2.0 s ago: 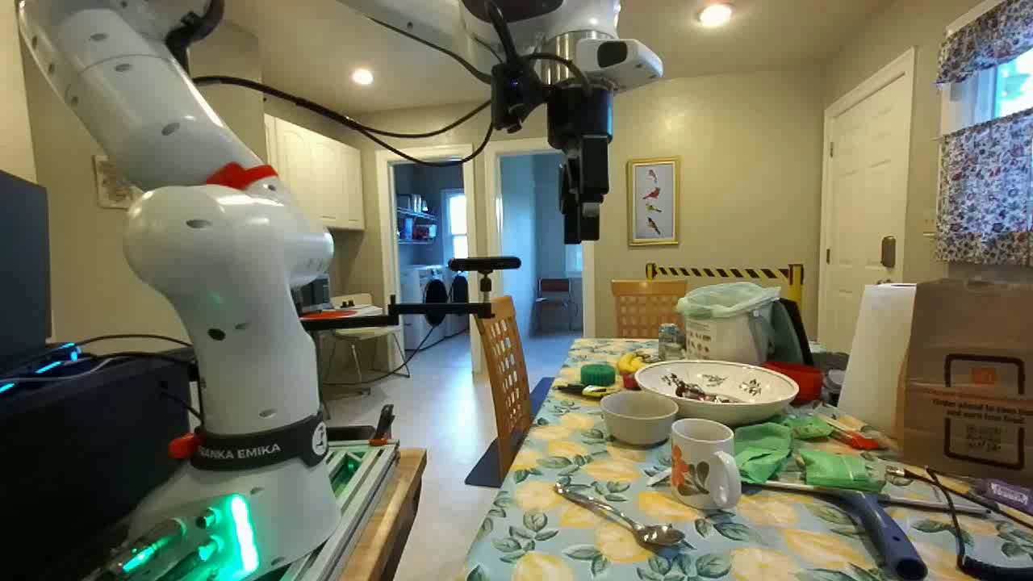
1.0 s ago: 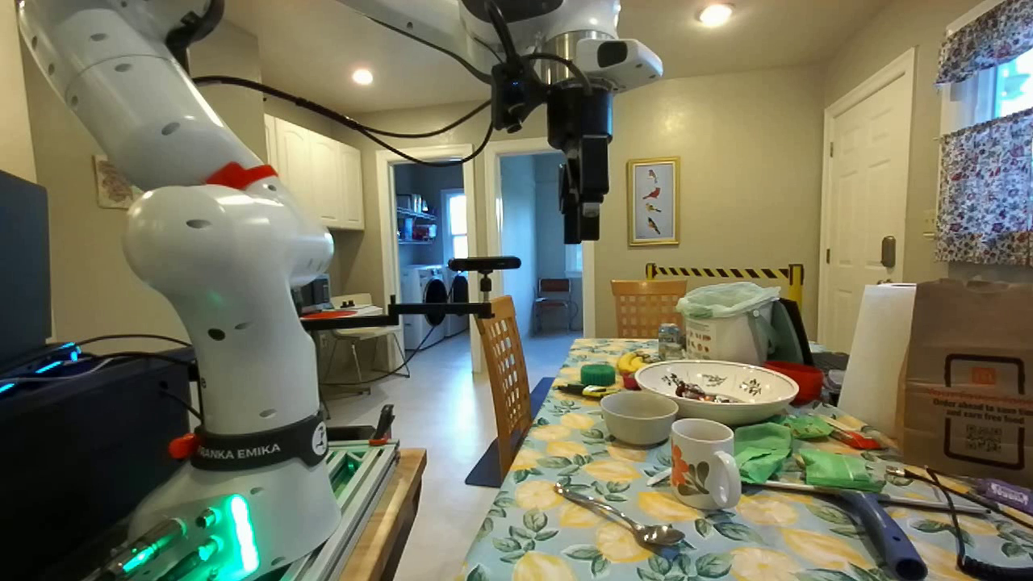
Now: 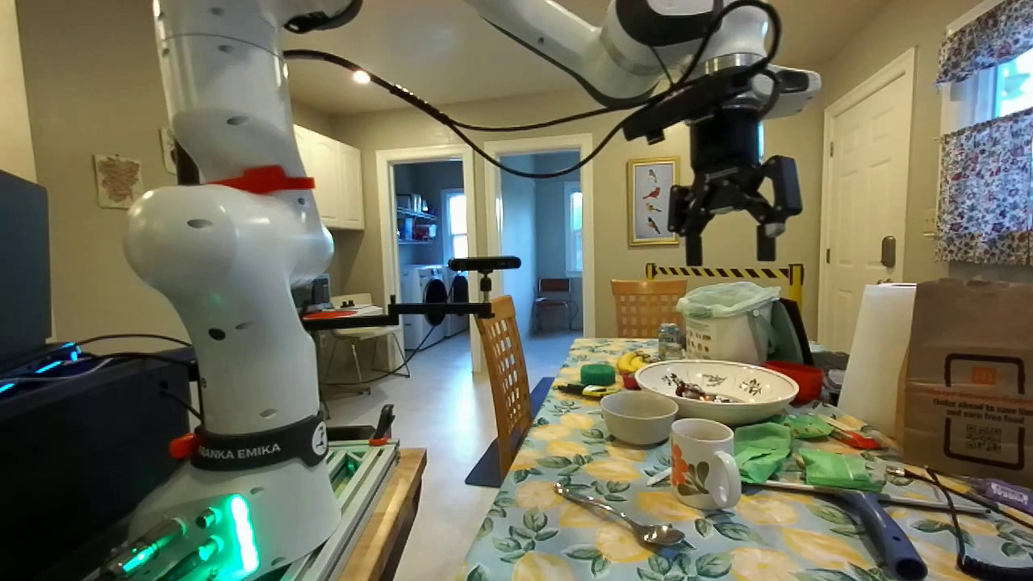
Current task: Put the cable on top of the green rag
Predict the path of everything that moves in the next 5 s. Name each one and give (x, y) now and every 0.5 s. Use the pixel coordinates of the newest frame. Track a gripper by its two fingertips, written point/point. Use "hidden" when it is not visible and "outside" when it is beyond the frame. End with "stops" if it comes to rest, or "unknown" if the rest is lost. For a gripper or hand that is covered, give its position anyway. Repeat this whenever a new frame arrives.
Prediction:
gripper: (767, 261)/(699, 267) (866, 257)/(780, 270) (862, 265)/(778, 274) (904, 350)/(819, 347) (976, 397)/(881, 393) (976, 387)/(884, 387) (951, 415)/(865, 404) (972, 438)/(884, 422) (984, 463)/(894, 447) (999, 469)/(906, 457) (984, 474)/(895, 467)

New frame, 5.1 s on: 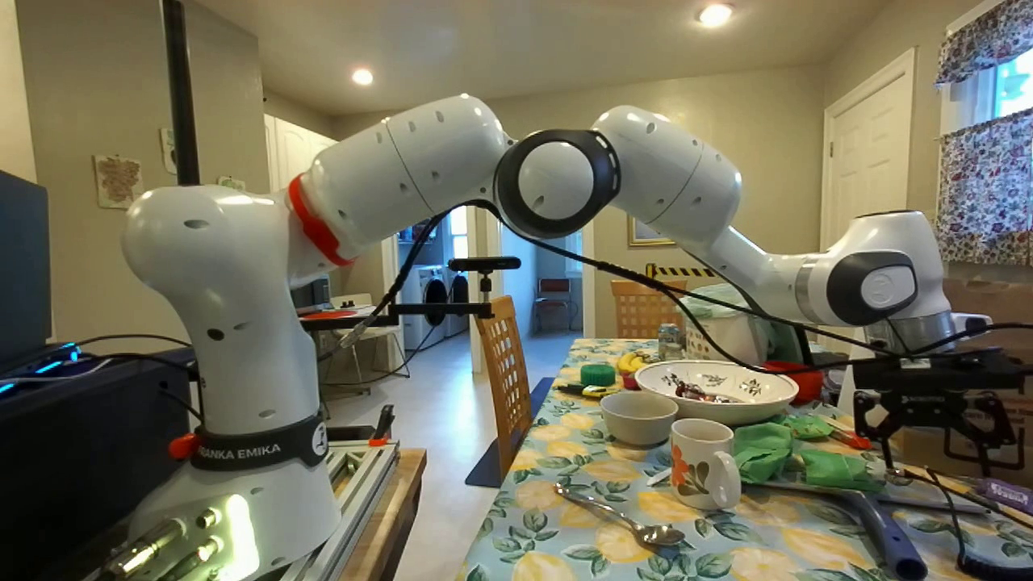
black coiled cable: (975, 542) (975, 542) (975, 542) (975, 542) (975, 542) (975, 542) (975, 544) (976, 545) (985, 516) (976, 461) (921, 413)
gripper: (983, 473)/(894, 467) (978, 476)/(893, 473) (966, 482)/(883, 479) (968, 487)/(886, 482) (958, 495)/(888, 488) (954, 503)/(889, 494) (941, 499)/(918, 496) (929, 497)/(924, 496) (970, 437)/(965, 436) (951, 337)/(946, 338) (894, 276)/(890, 276)

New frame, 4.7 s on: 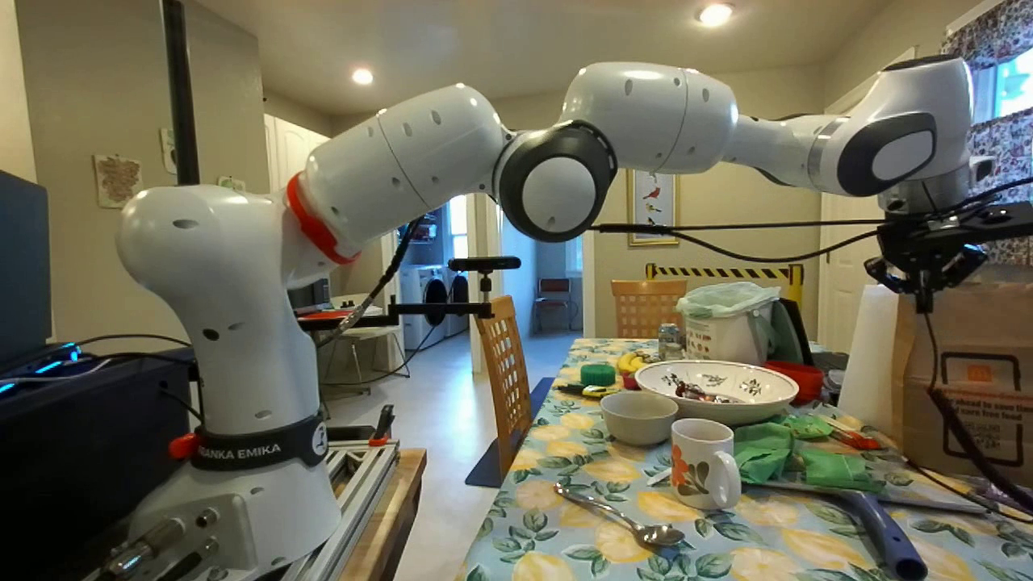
black coiled cable: (964, 441) (900, 400) (868, 363) (837, 371) (819, 385) (799, 403) (769, 425) (757, 437) stops
gripper: (928, 313)/(924, 313) (887, 265)/(884, 266) (871, 238)/(868, 238) (855, 250)/(852, 250) (841, 270)/(838, 270) (804, 278)/(801, 278) (769, 316)/(766, 317) (735, 351)/(732, 351) (727, 365)/(724, 365) (725, 381)/(722, 381) (705, 388)/(702, 388)

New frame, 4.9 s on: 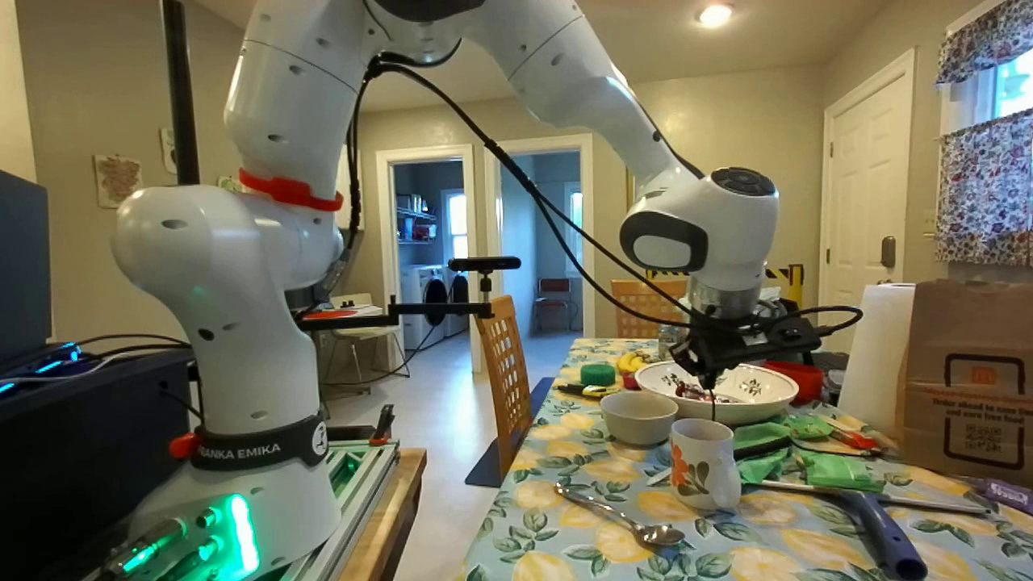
gripper: (708, 387)/(705, 387) (690, 394)/(687, 394) (677, 398)/(674, 398) (672, 408)/(669, 408) (659, 419)/(657, 419) (638, 436)/(636, 437) (644, 450)/(634, 453) (654, 434)/(622, 444) (686, 391)/(647, 401) (693, 348)/(651, 339) (689, 314)/(648, 297)

